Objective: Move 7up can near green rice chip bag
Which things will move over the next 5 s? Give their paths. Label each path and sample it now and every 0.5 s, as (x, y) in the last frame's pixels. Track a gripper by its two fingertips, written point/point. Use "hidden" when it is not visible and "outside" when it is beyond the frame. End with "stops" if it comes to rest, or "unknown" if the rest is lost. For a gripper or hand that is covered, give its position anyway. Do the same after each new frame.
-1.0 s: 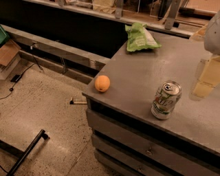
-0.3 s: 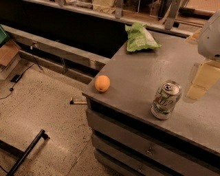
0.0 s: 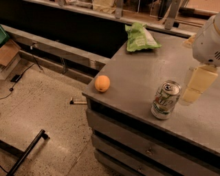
7up can: (166, 100) (166, 100) (166, 100) (166, 100) (166, 100) (166, 98) (166, 98) (171, 87) (175, 70) (179, 57) (177, 49)
robot gripper with yellow fingers: (185, 103)/(181, 45) (181, 110)/(177, 55) (176, 115)/(172, 63) (171, 118)/(167, 67) (168, 118)/(165, 70) (164, 107)/(162, 85) (164, 107)/(163, 85) (167, 95)/(167, 75) (171, 77)/(170, 58) (173, 64)/(172, 47) (171, 55)/(170, 40)

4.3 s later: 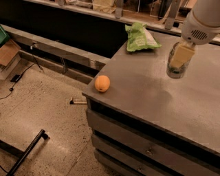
7up can: (179, 60) (177, 52) (175, 43) (174, 38) (168, 38) (162, 40) (157, 43) (158, 45) (159, 46) stops
robot gripper with yellow fingers: (174, 67)/(173, 49) (171, 58)/(171, 42) (169, 49)/(169, 36) (167, 43)/(167, 31) (161, 44)/(161, 32) (155, 46)/(155, 33) (153, 47)/(152, 35) (152, 49)/(152, 37) (153, 52)/(153, 33) (158, 52)/(158, 27) (175, 48)/(173, 22)

